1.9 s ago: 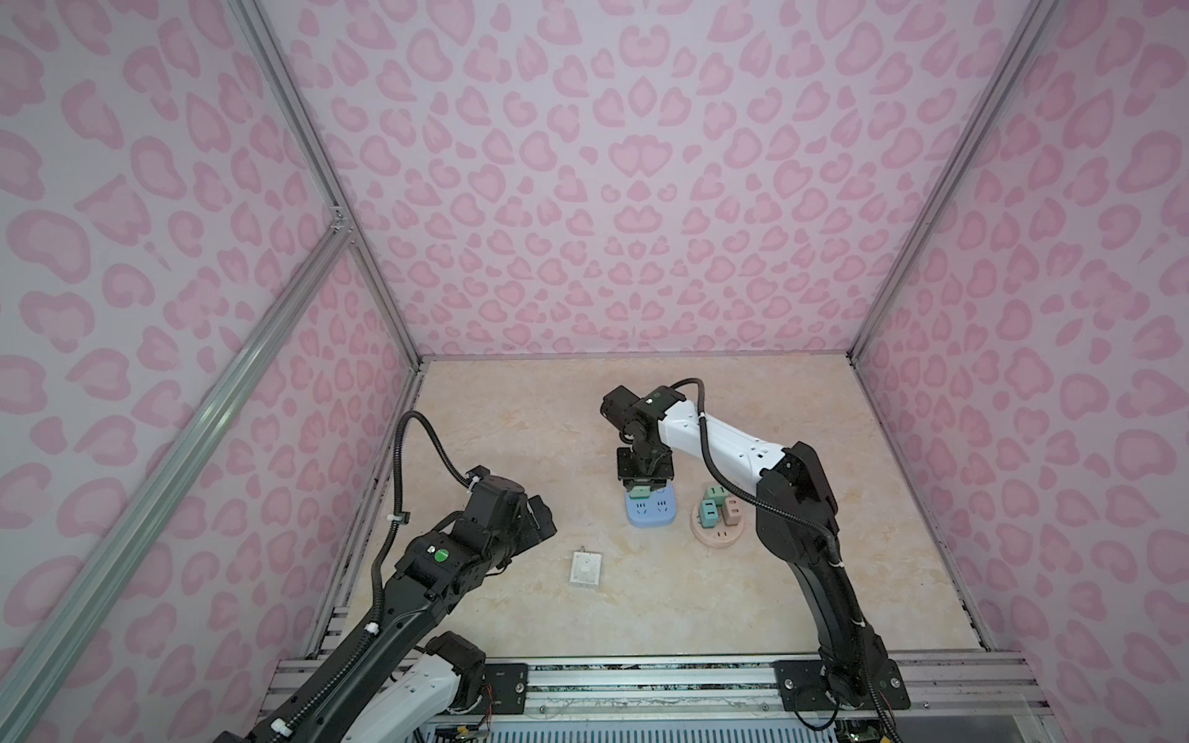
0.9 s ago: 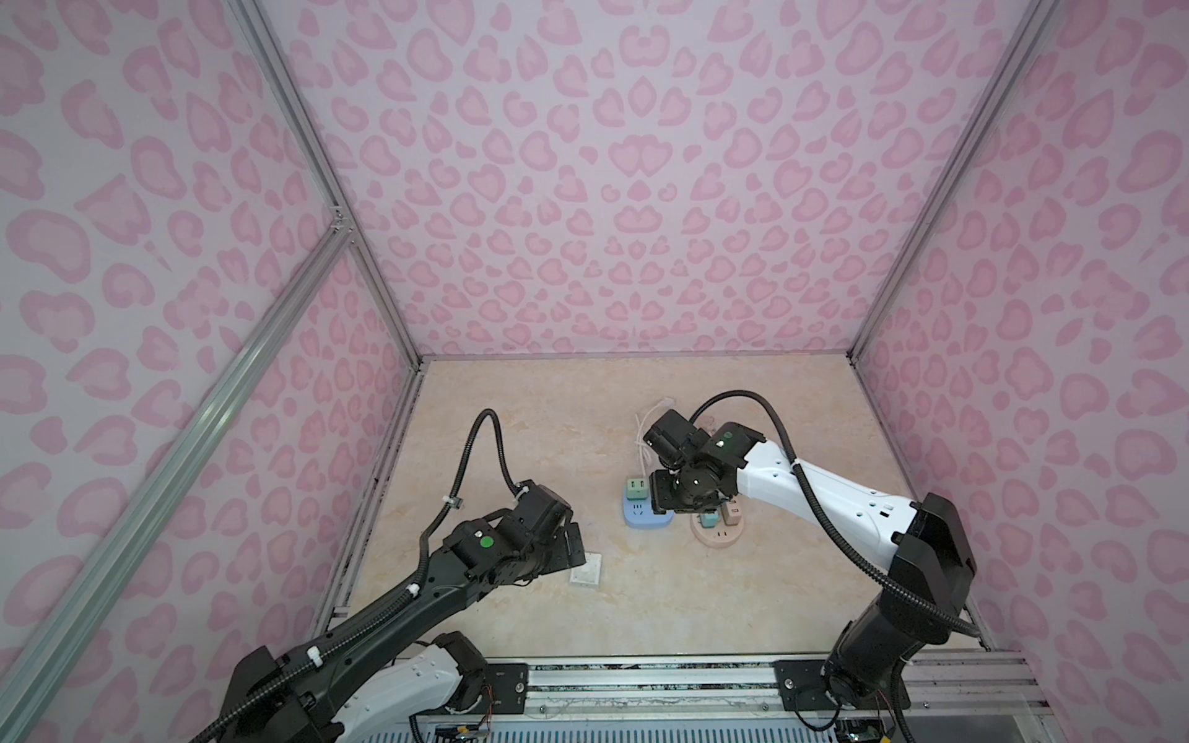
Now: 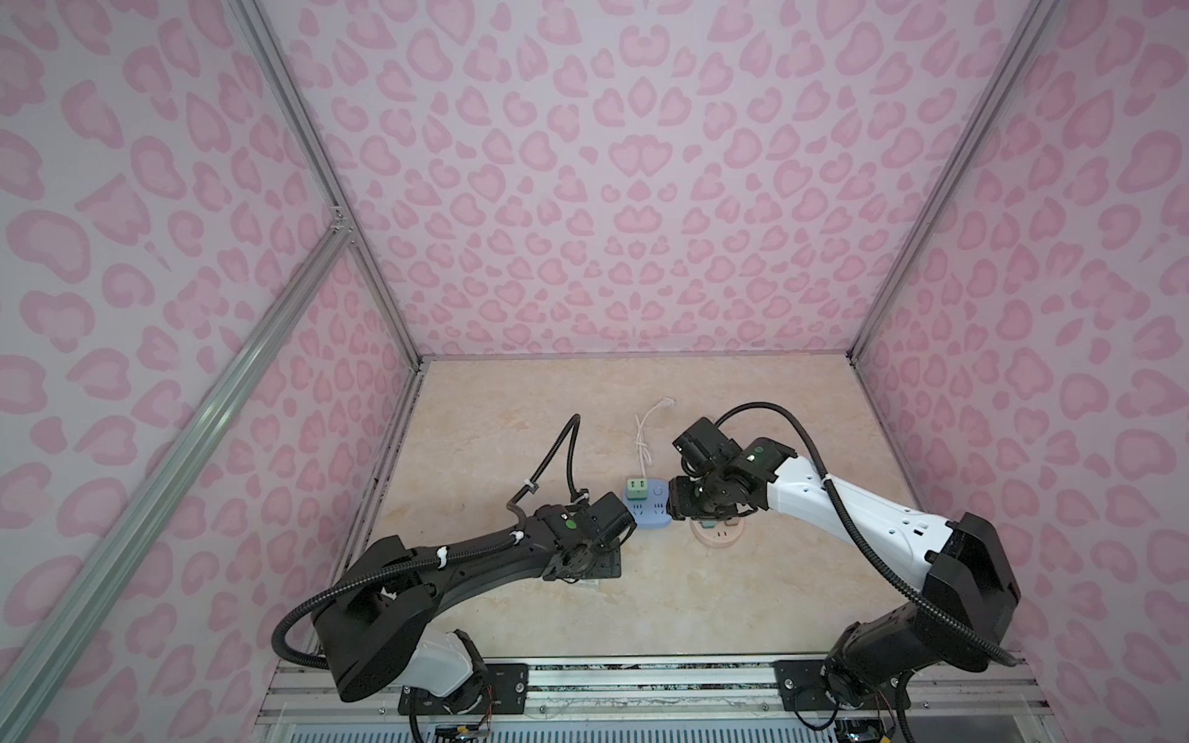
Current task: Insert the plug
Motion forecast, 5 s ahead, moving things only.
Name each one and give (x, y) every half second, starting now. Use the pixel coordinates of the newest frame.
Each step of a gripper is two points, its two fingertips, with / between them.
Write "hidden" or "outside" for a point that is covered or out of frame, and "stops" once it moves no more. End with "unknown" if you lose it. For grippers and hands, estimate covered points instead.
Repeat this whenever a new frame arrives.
white plug adapter: (587, 568) hidden hidden (583, 541) (576, 539) (567, 486) (586, 461) (611, 455) (621, 452) stops
robot's left gripper: (564, 564)/(609, 562) (574, 569)/(609, 568) (578, 572)/(600, 571) (577, 543)/(599, 547) (573, 540)/(592, 551) (554, 511)/(576, 510) (584, 462)/(603, 442) (606, 461)/(616, 436) (618, 458)/(627, 432) stops
robot's right gripper: (669, 509)/(697, 509) (673, 508)/(701, 509) (673, 509)/(697, 509) (679, 502)/(699, 501) (674, 491)/(694, 486) (666, 493)/(690, 486) (637, 500)/(664, 487) (633, 485)/(660, 472) (627, 477)/(652, 465) (627, 472)/(652, 461) (615, 461)/(640, 449)

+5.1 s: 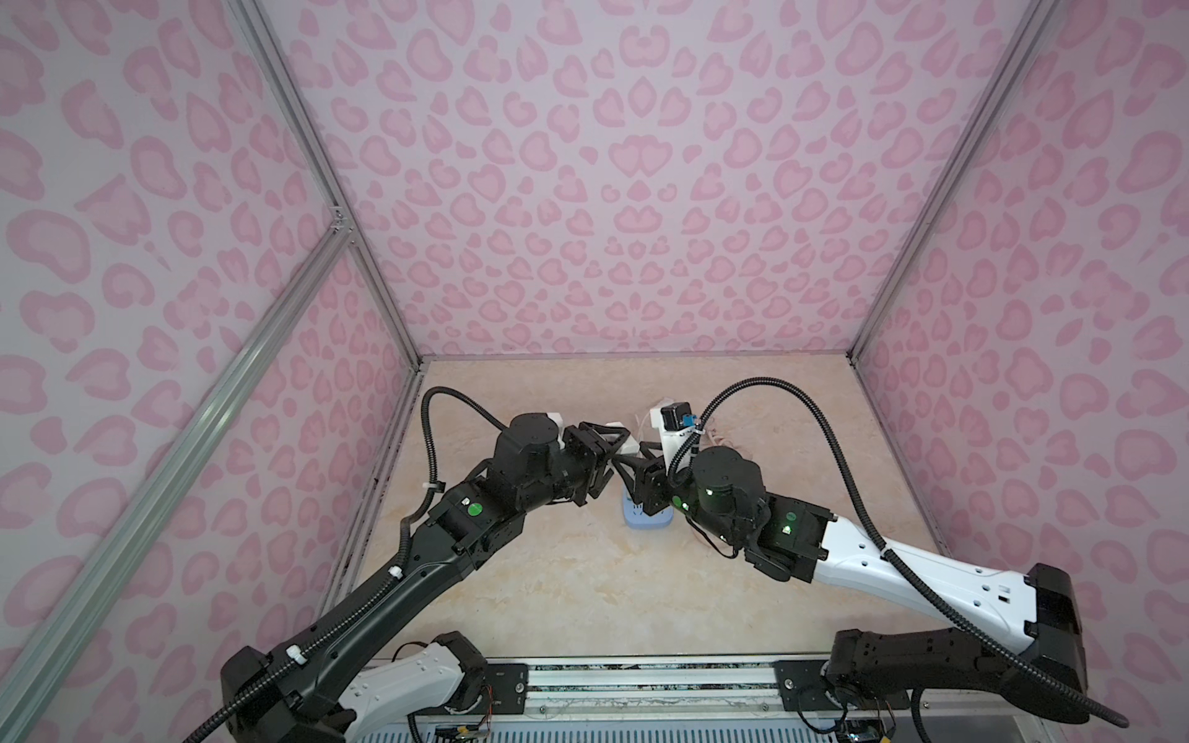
white plug adapter: (622, 451) (630, 448) (664, 430) (655, 435) (650, 437) (638, 438) (627, 437) (618, 467) (615, 496) stops
robot's left gripper: (619, 458)/(627, 433) (619, 460)/(629, 434) (542, 460)/(584, 439) (614, 440)/(630, 436) (626, 447)/(637, 440) (630, 437)/(634, 433) (610, 424)/(616, 416) (609, 467)/(614, 452) (608, 495)/(613, 479) stops
robot's right gripper: (614, 457)/(638, 447) (618, 452)/(628, 448) (669, 433)/(674, 438) (665, 436)/(665, 442) (657, 436)/(655, 442) (642, 440)/(640, 446) (677, 417)/(673, 431) (689, 517)/(706, 493) (650, 523)/(666, 489) (629, 527)/(643, 493) (629, 514)/(643, 483)

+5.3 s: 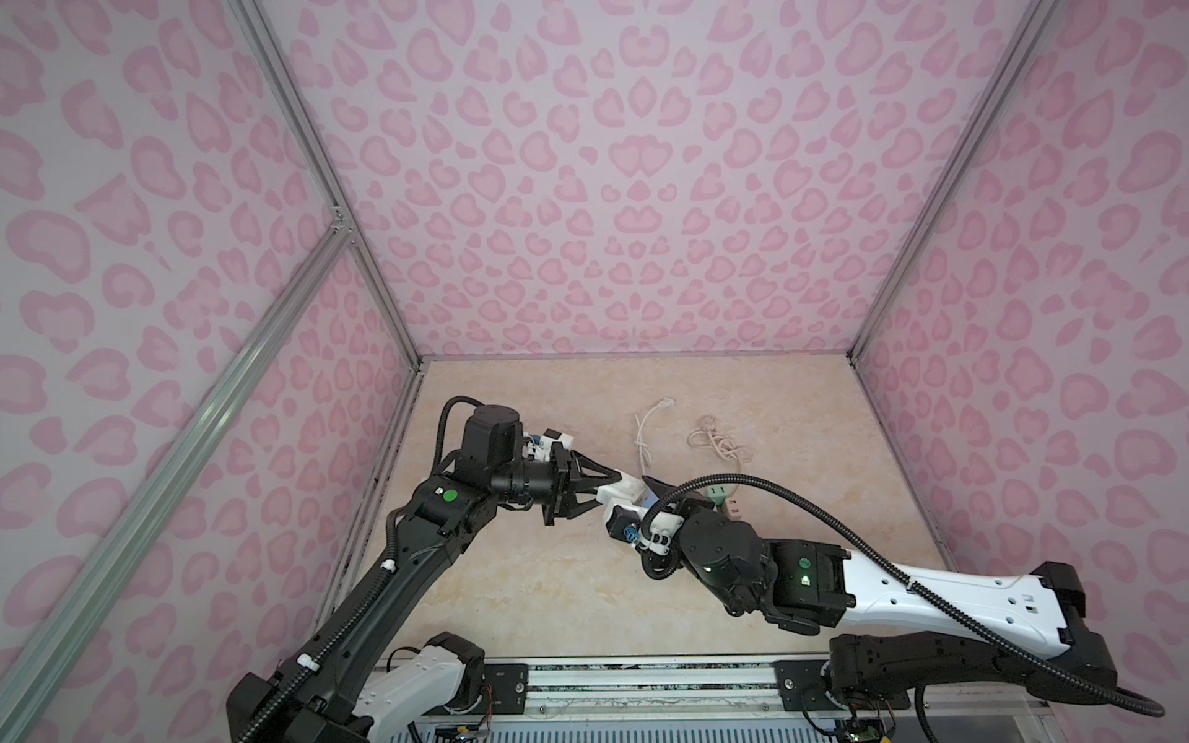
white plug adapter: (621, 492) (621, 495) (624, 500) (641, 474) (639, 476) (625, 479) (621, 470) (623, 469) (612, 452) (611, 431) (616, 427)
robot's left gripper: (615, 494)/(619, 478) (618, 497)/(623, 481) (621, 510)/(630, 483) (545, 487)/(580, 461) (571, 452)/(596, 447) (599, 461)/(610, 461) (610, 468)/(619, 467) (611, 467)/(618, 467) (600, 454)/(606, 449) (600, 433)/(602, 426) (605, 433)/(606, 426)
robot's right gripper: (630, 508)/(646, 478) (627, 508)/(641, 478) (630, 504)/(636, 488) (655, 458)/(666, 446) (636, 494)/(640, 490) (620, 484)/(623, 483) (614, 476)/(615, 476) (615, 480)/(615, 480) (628, 463)/(635, 463) (643, 422)/(646, 428) (638, 405)/(633, 413)

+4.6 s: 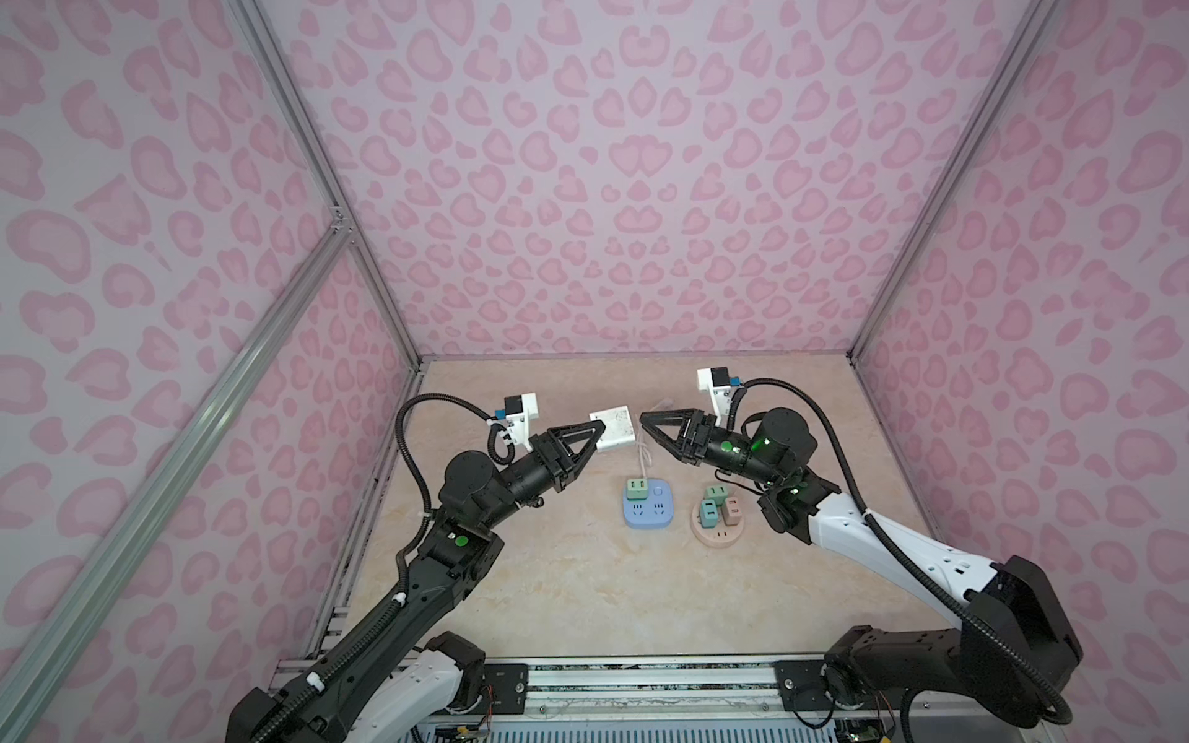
white plug adapter: (613, 427) (617, 427) (630, 441) (643, 455) (661, 475) hidden hidden hidden hidden hidden hidden
robot's left gripper: (602, 432)/(603, 425) (606, 434)/(607, 426) (607, 431)/(609, 425) (574, 439)/(597, 419) (494, 499)/(540, 475) (486, 521)/(533, 498) (496, 521)/(542, 501) stops
robot's right gripper: (642, 417)/(643, 423) (635, 408)/(630, 415) (622, 420)/(621, 423) (629, 430)/(630, 434) (663, 468)/(674, 467) (680, 486)/(692, 484) (674, 490)/(687, 489) (661, 493)/(673, 492) stops

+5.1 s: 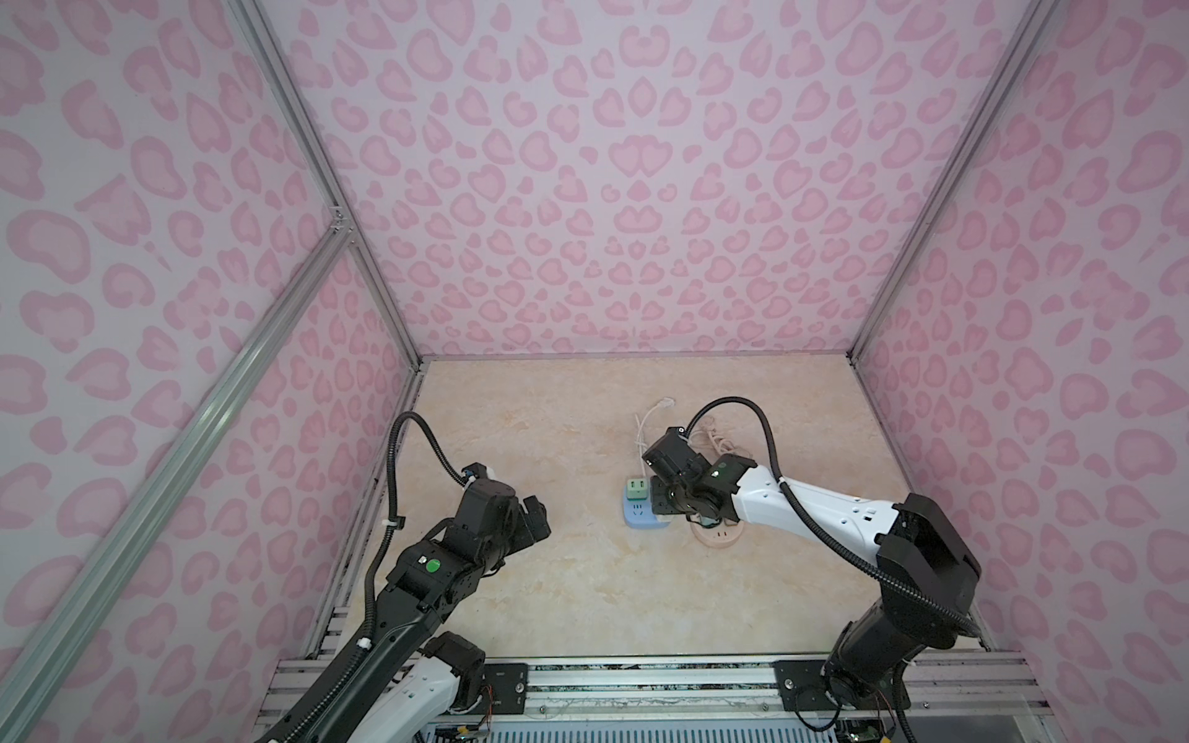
robot's left gripper: (498, 528)/(543, 508) (498, 529)/(543, 510) (498, 530)/(543, 511) (498, 528)/(543, 510) (502, 526)/(547, 508) (504, 518)/(551, 501) (506, 516)/(552, 499) (500, 504)/(547, 488) (456, 475)/(504, 457) (409, 493)/(451, 466) (436, 466)/(480, 448)
robot's right gripper: (660, 495)/(672, 494) (657, 492)/(669, 492) (655, 495)/(667, 493) (658, 499)/(670, 498) (657, 498)/(669, 497) (655, 496)/(668, 495) (658, 503)/(683, 500) (720, 477)/(771, 478) (748, 486)/(801, 479) (747, 487)/(797, 479) (799, 478)/(852, 485)

